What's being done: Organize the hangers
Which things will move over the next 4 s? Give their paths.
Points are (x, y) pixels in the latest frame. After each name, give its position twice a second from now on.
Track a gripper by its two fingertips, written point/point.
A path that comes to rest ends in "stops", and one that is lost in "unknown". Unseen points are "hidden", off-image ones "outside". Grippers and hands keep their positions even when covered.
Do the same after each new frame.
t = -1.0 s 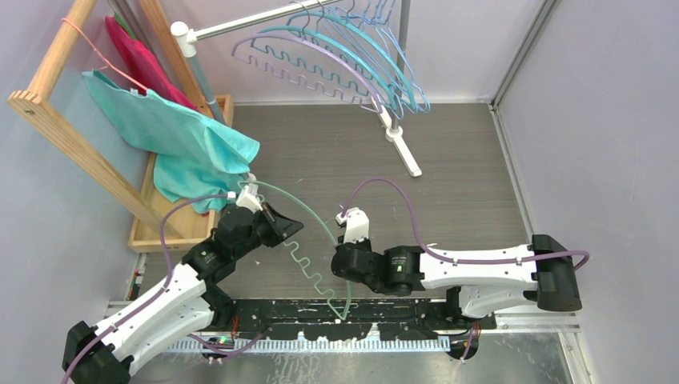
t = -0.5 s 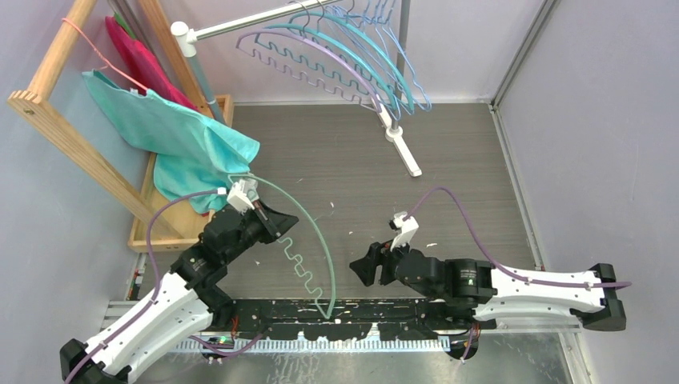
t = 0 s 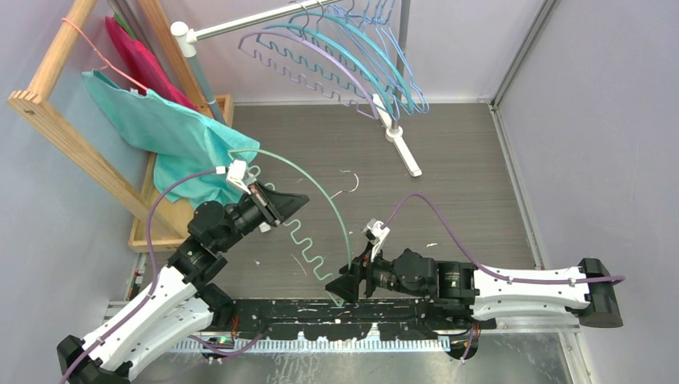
green plastic hanger: (300, 221) (300, 212) (304, 176) (283, 129) (259, 80) (251, 56) (262, 54) (288, 86) (284, 88)
robot's left gripper: (307, 196)/(307, 196) (307, 189)/(308, 190) (283, 219)/(304, 216) (277, 229)/(300, 226) (275, 226)/(299, 223) (273, 227)/(297, 224) (268, 229)/(294, 226) (258, 234)/(286, 230) (256, 236)/(285, 232)
robot's right gripper: (326, 286)/(339, 270) (324, 279)/(326, 276) (342, 241)/(345, 239) (326, 182)/(329, 181) (290, 140)/(293, 138) (282, 117)/(285, 115) (286, 145)/(313, 131) (335, 188)/(364, 176) (356, 198)/(386, 189)

